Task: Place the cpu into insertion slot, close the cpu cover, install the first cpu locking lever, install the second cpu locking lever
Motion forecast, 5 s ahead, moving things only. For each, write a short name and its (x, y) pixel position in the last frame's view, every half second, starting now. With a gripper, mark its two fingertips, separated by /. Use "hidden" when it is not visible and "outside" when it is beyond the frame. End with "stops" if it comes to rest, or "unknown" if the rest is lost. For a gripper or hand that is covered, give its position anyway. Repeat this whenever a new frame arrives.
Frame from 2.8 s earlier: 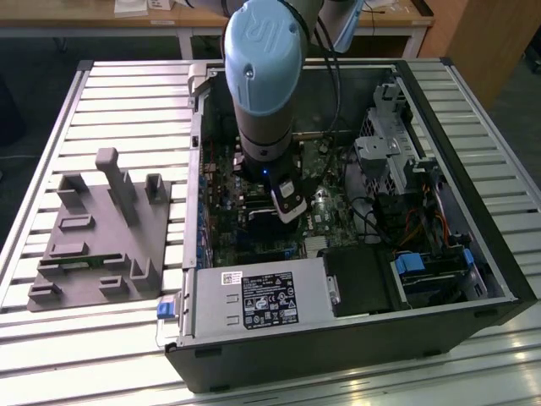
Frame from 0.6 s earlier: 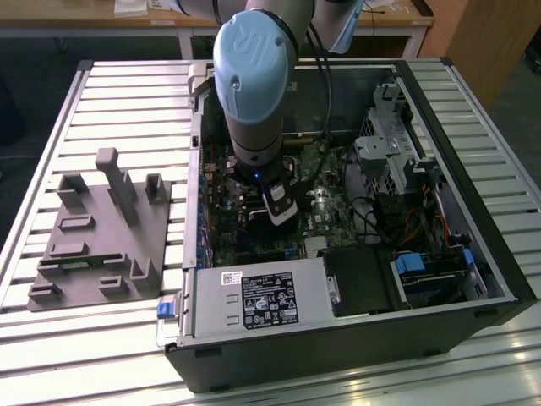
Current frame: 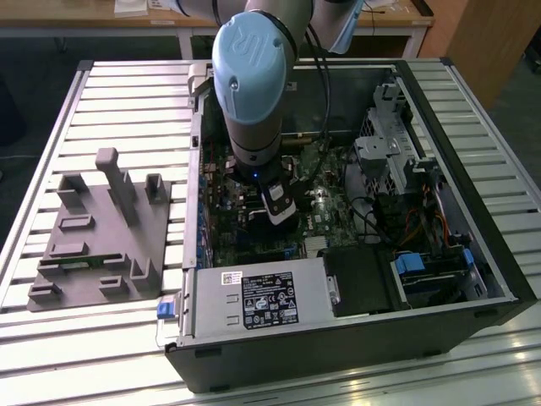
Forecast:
robot gripper: (260, 200)/(264, 200) (260, 200)/(264, 200) (260, 200)/(264, 200) (260, 198)/(265, 198) (262, 197)/(266, 197) (264, 195)/(268, 195) (266, 194)/(270, 194) (268, 192)/(272, 192) (270, 188)/(274, 188) (273, 185)/(277, 185) (275, 181)/(279, 181)

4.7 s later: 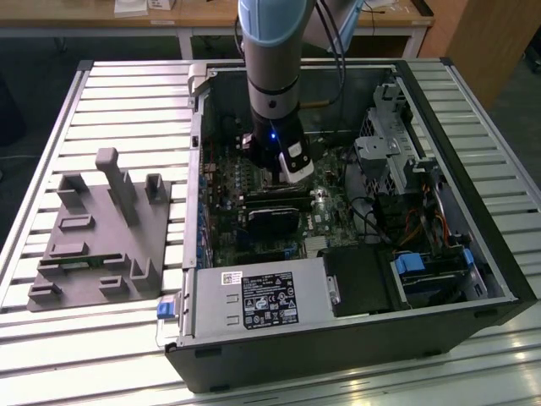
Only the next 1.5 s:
robot gripper: (274, 184)/(278, 184) (276, 179)/(280, 179) (278, 175)/(283, 175) (280, 173)/(284, 173)

